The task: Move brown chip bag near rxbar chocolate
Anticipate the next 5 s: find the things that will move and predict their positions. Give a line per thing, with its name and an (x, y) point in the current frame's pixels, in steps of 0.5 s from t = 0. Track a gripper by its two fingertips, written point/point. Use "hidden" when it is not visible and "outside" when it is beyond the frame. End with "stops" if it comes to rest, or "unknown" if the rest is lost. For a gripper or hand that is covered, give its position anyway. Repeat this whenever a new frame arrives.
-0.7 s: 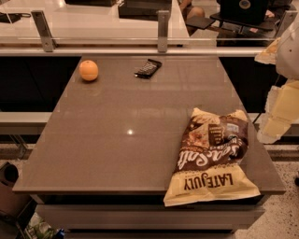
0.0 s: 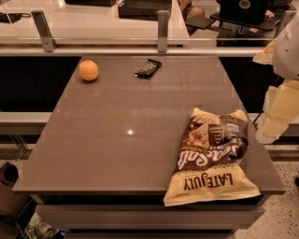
brown chip bag: (213, 157) (209, 159) (206, 160) (202, 162) (199, 166) (197, 169) (197, 169) (196, 169) (200, 162) (209, 142) (219, 112)
robot gripper: (262, 140)/(254, 60) (245, 153)/(239, 89) (229, 166)/(225, 118) (215, 176)/(213, 140) (208, 179)/(207, 147) (203, 180)/(203, 154) (202, 177)/(202, 160) (201, 176)/(202, 165) (205, 167)/(206, 157) (213, 147)/(214, 138) (222, 118)/(223, 110)

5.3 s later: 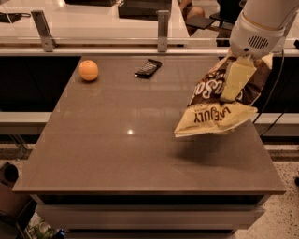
brown chip bag: (224, 94) (222, 73) (221, 55) (218, 47) (216, 44) (211, 42) (201, 42) (196, 42) (195, 43) (195, 42) (195, 54)
robot gripper: (226, 100)/(226, 93) (224, 78)/(223, 71) (221, 60)/(221, 54) (219, 53)/(218, 47) (216, 50)/(215, 45) (211, 48)/(210, 43) (201, 47)/(200, 42) (197, 48)/(196, 43) (196, 49)/(195, 45) (196, 48)/(195, 44) (194, 52)/(191, 44)

